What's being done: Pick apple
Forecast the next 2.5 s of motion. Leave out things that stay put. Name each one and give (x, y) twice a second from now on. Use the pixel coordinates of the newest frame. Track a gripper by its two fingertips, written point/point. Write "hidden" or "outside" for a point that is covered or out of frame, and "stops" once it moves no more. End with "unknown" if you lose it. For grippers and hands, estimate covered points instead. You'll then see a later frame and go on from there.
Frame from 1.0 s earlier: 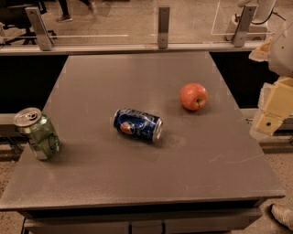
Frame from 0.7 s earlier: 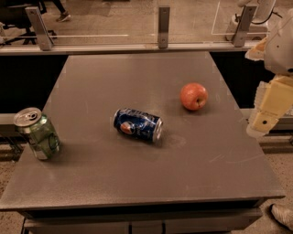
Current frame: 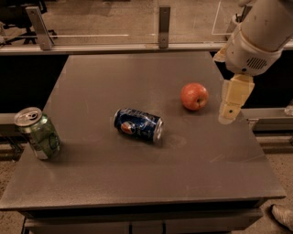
red apple: (194, 96) (194, 96) (194, 96) (194, 97) (196, 93) (198, 90)
robot gripper: (224, 122)/(215, 58) (209, 120)/(201, 64) (199, 119)/(193, 71) (192, 116)/(188, 80) (193, 109)/(189, 82) (196, 105)/(191, 78)

